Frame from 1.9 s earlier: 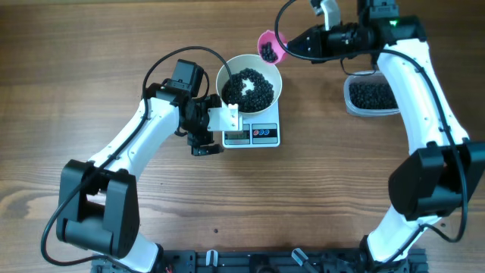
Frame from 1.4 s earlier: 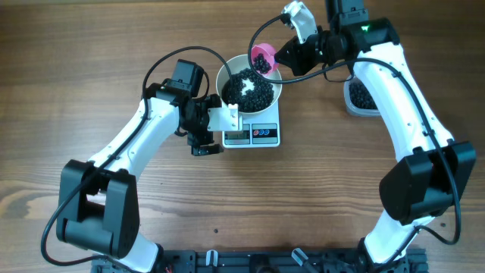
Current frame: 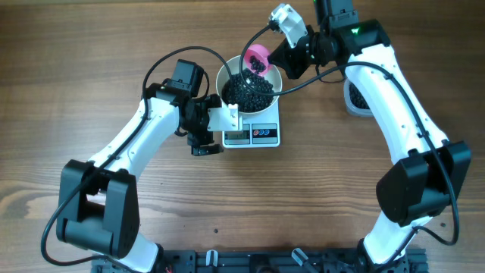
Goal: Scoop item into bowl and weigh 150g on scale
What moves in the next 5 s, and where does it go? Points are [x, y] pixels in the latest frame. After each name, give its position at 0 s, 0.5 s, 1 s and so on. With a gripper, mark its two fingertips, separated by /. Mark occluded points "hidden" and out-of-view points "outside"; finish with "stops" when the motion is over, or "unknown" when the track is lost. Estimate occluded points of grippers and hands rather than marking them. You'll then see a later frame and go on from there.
pink scoop with blue handle: [268, 58] [266, 56] [263, 61] [263, 72] [260, 80] [257, 83] [258, 80] [273, 70] [270, 77] [265, 80] [259, 82]
robot's right gripper: [270, 59]/[270, 58] [268, 57]/[268, 56] [272, 54]/[272, 54] [264, 74]/[264, 74] [261, 82]/[261, 82] [255, 93]/[255, 93] [265, 78]/[265, 78] [278, 69]/[278, 69] [275, 69]/[275, 69] [266, 84]/[266, 84] [262, 86]/[262, 86]

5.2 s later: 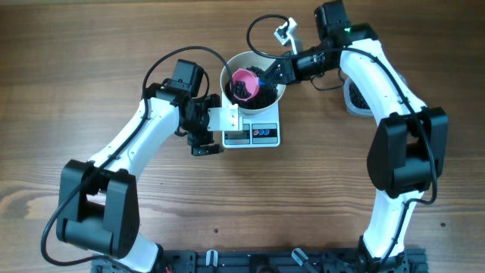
pink scoop with blue handle: [257, 83] [272, 60] [276, 67] [273, 59] [280, 53] [330, 51] [375, 56] [397, 82] [394, 72] [342, 61] [267, 61]
robot's right gripper: [262, 79]/[262, 79] [275, 58]/[275, 58] [278, 67]/[278, 67] [276, 52]/[276, 52] [271, 53]/[271, 53] [285, 42]/[286, 41] [393, 63]/[393, 64] [393, 79]/[393, 79] [381, 69]/[381, 69] [326, 14]/[326, 14] [257, 71]/[257, 71]

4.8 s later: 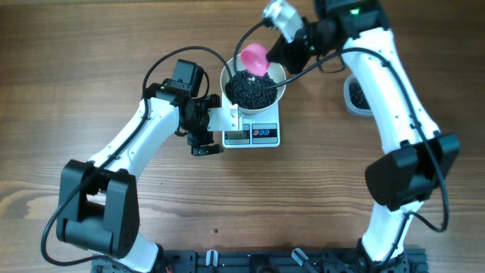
pink scoop with blue handle: [267, 57] [268, 66] [269, 71] [264, 76] [271, 65] [272, 59] [269, 55] [265, 54] [265, 56] [266, 57] [271, 55]
robot's right gripper: [268, 58]/[268, 58] [268, 68]/[268, 67] [267, 74]/[268, 74] [266, 75]/[266, 75] [276, 63]/[276, 63] [272, 58]/[273, 58] [270, 54]/[270, 53] [266, 53]/[267, 53] [269, 53]/[270, 52] [269, 55]/[269, 55] [273, 54]/[273, 54]

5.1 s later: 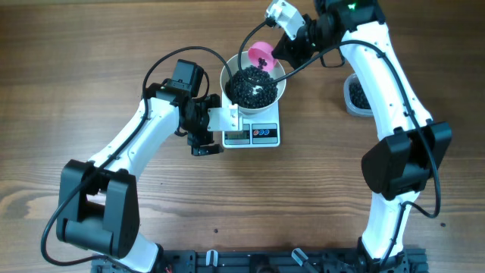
pink scoop with blue handle: [273, 55] [272, 54] [269, 56] [268, 56] [266, 56] [264, 56] [319, 45] [378, 64] [400, 83] [402, 88] [400, 92]
robot's right gripper: [274, 54]/[274, 53] [273, 56]/[274, 55] [269, 59]/[269, 59] [267, 56]/[268, 55] [266, 56]/[266, 56] [267, 56]/[267, 55] [309, 39]/[309, 39] [407, 75]/[407, 75] [382, 71]/[401, 80] [391, 71]/[423, 84] [381, 34]/[412, 49]

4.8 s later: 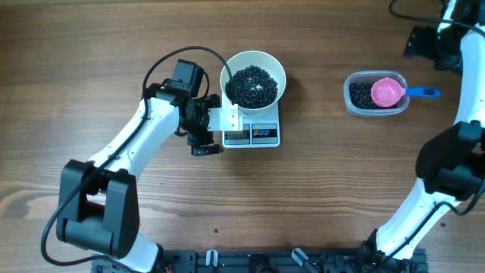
robot's right gripper: [407, 52]/[445, 63] [379, 29]/[407, 44] [381, 23]/[410, 37] [381, 23]/[410, 37] [382, 1]/[411, 11] outside outside outside [404, 3]/outside [380, 101]/[429, 96] [375, 135]/[426, 128]

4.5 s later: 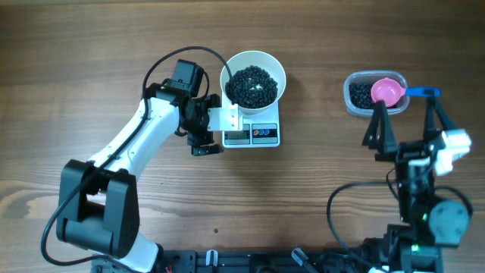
robot's left gripper: [222, 116]/[222, 151] [222, 116]/[222, 151] [222, 116]/[222, 151] [222, 116]/[222, 151] [222, 116]/[222, 151] [222, 116]/[222, 151] [222, 116]/[222, 151] [222, 116]/[222, 151] [222, 116]/[222, 151] [193, 63]/[217, 106] [120, 103]/[173, 122]
robot's right gripper: [380, 101]/[429, 96] [375, 135]/[426, 128] [360, 134]/[404, 130] [344, 145]/[383, 141] stops

